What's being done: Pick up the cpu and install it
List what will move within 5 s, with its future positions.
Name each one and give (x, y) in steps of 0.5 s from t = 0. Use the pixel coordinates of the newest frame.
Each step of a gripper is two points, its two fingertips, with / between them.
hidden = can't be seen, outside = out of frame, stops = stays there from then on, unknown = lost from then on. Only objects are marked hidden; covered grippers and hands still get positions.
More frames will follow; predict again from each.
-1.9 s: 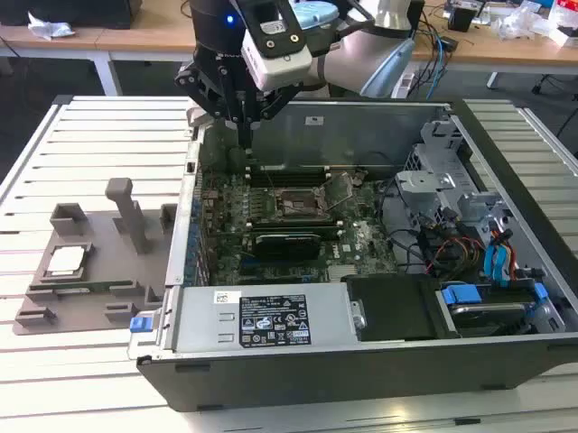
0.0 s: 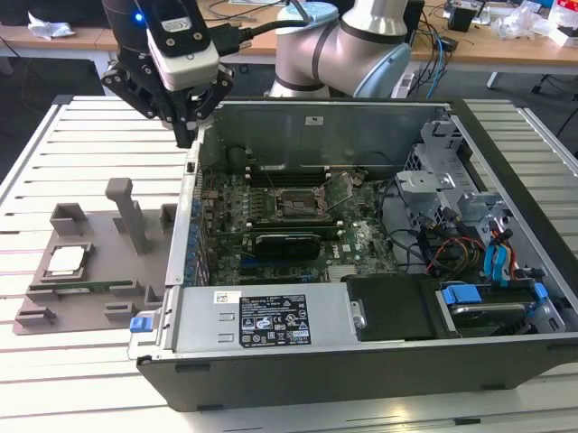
gripper: (195, 167)/(195, 167) (182, 167)/(181, 167) (165, 168)/(164, 168) (143, 169)/(143, 169) (130, 169)/(130, 169) (121, 169)/(120, 169) (104, 170)/(104, 170) (88, 171)/(87, 171) (67, 171)/(67, 171) (55, 172)/(55, 171) (32, 172)/(32, 172)

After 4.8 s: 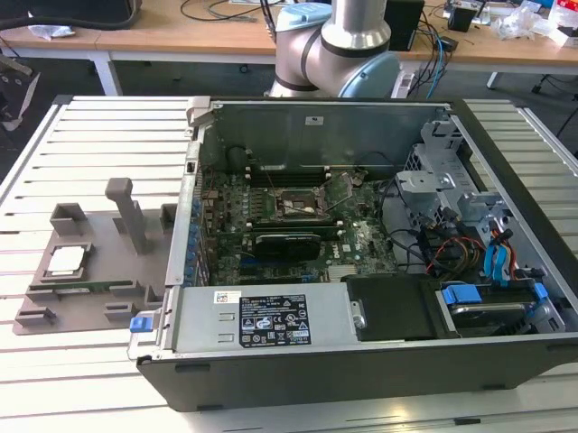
gripper: (41, 172)/(41, 172) (22, 173)/(22, 173) (9, 173)/(9, 173) outside outside outside outside outside outside (3, 172)/outside (2, 179)/outside

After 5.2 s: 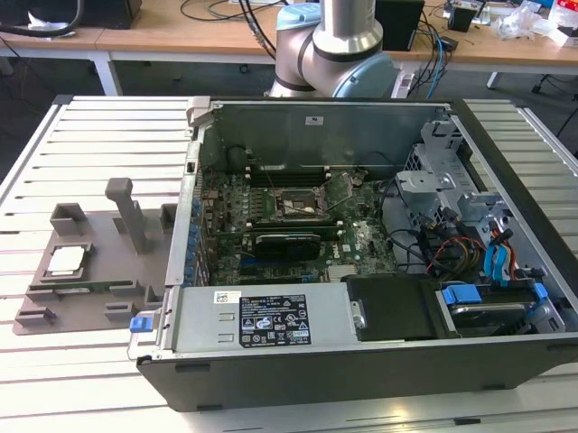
gripper: (1, 186)/outside (4, 189)/outside (6, 192)/outside (8, 194)/outside (9, 196)/outside (11, 197)/outside (12, 199)/outside (14, 201)/outside (15, 203)/outside (17, 205)/outside (19, 207)/outside

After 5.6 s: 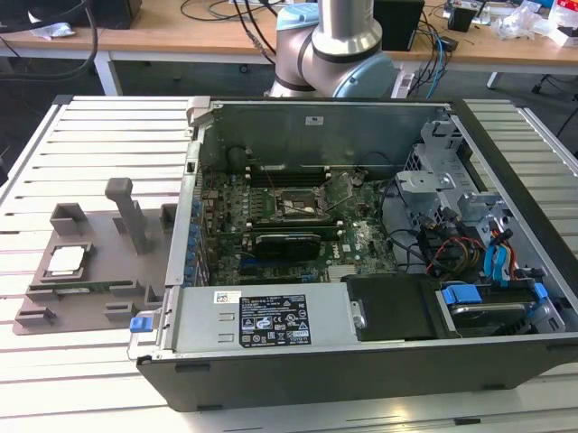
gripper: (21, 209)/outside (22, 211)/outside (24, 213)/outside (26, 215)/outside (27, 217)/outside (29, 219)/outside (30, 220)/outside (31, 222)/outside (32, 223)/outside (33, 224)/outside (35, 227)/outside

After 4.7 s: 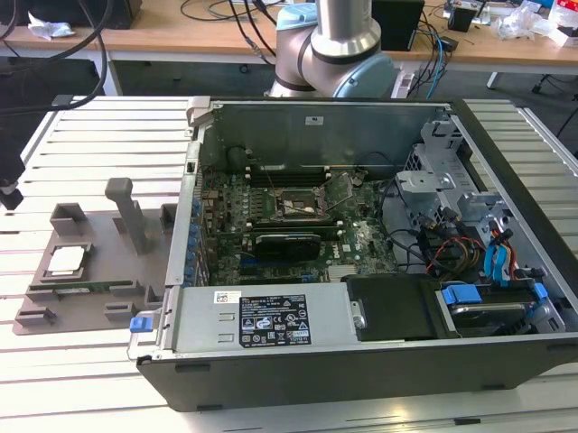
gripper: (34, 225)/outside (37, 225)/outside (41, 223)/outside (49, 224)/(2, 227) (57, 225)/(9, 229) (68, 230)/(21, 234) (70, 231)/(23, 235) (71, 232)/(25, 235) (73, 233)/(27, 237) (74, 234)/(29, 238) (78, 238)/(32, 242)

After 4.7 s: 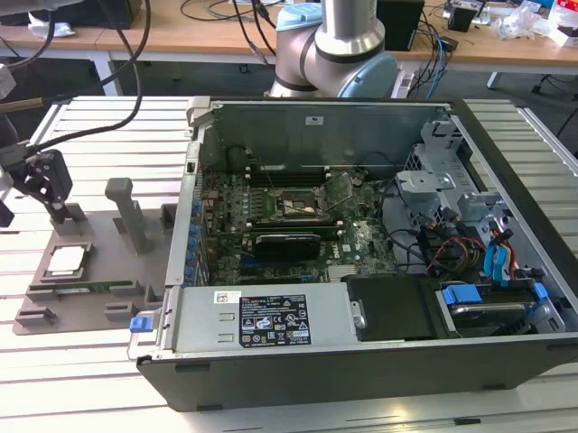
gripper: (76, 235)/(30, 239) (80, 239)/(34, 243) (83, 243)/(39, 247) (85, 246)/(41, 249) (87, 248)/(43, 251) (88, 250)/(45, 254) (90, 252)/(47, 256) (92, 254)/(49, 258) (94, 257)/(52, 261) (96, 262)/(55, 265) (102, 267)/(61, 271)

